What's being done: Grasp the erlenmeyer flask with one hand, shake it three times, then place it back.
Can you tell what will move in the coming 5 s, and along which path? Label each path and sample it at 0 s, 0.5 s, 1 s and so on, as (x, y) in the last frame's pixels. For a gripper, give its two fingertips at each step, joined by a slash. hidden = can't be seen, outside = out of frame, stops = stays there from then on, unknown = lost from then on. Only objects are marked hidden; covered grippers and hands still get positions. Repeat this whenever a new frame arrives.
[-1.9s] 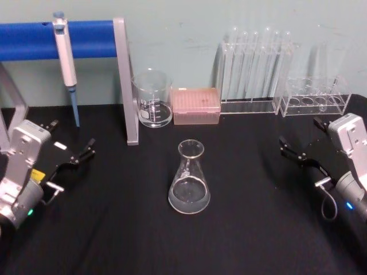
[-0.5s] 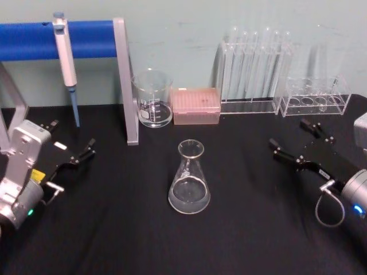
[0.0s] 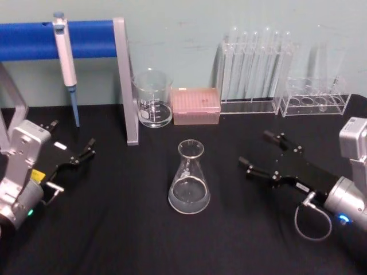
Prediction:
robot's right gripper: (241, 162)/(265, 137) (218, 174)/(237, 146) (200, 176)/(217, 147) (190, 172)/(205, 145) (184, 174)/(199, 146) (181, 173)/(195, 146) (181, 173)/(196, 146) (182, 173)/(196, 146) (182, 173)/(196, 145) (183, 167)/(192, 150) (185, 165)/(191, 152)

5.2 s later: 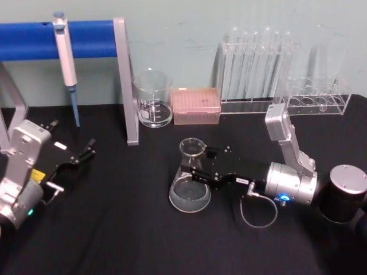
glass erlenmeyer flask: (190, 178) (189, 177) (192, 150) (207, 127) (213, 129) (178, 147) (146, 165) (169, 149) (237, 125) (264, 113) (216, 125)
robot's right gripper: (185, 165)/(191, 152) (184, 163)/(190, 150) (186, 129)/(195, 117) (209, 110)/(222, 99) (215, 111)/(228, 102) (168, 134)/(178, 120) (136, 155)/(143, 138) (168, 128)/(178, 113) (249, 101)/(264, 92) (264, 97)/(279, 89) (205, 109)/(217, 97)

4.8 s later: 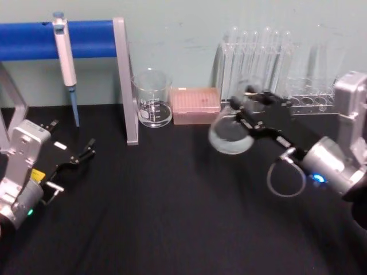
glass erlenmeyer flask: (236, 118) (186, 136) (178, 138) (197, 127) (197, 128) (196, 128) (195, 131) (189, 143) (183, 154) (178, 165) (178, 171)
robot's right gripper: (233, 101)/(247, 91) (173, 123)/(183, 109) (160, 131)/(169, 116) (199, 110)/(211, 98) (259, 94)/(274, 86) (236, 97)/(250, 88) (186, 116)/(197, 104) (176, 124)/(186, 112) (174, 135)/(183, 122) (172, 151)/(181, 139) (171, 158)/(179, 145)

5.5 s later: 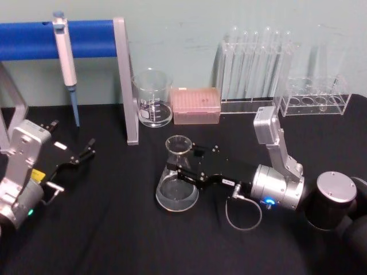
robot's right gripper: (171, 162)/(179, 149) (170, 165)/(177, 152) (170, 165)/(178, 152) (170, 165)/(178, 152) (170, 166)/(178, 152) (167, 172)/(182, 146) (167, 173)/(183, 146) (174, 180)/(189, 152) (195, 182)/(212, 155) (223, 134)/(248, 111) (232, 135)/(261, 119)

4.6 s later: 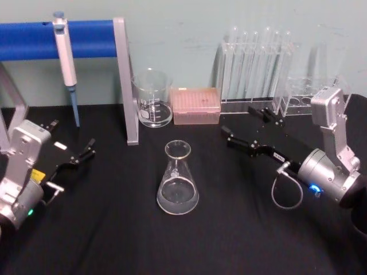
robot's right gripper: (225, 130)/(252, 109) (233, 139)/(261, 123) (233, 146)/(260, 131) stops

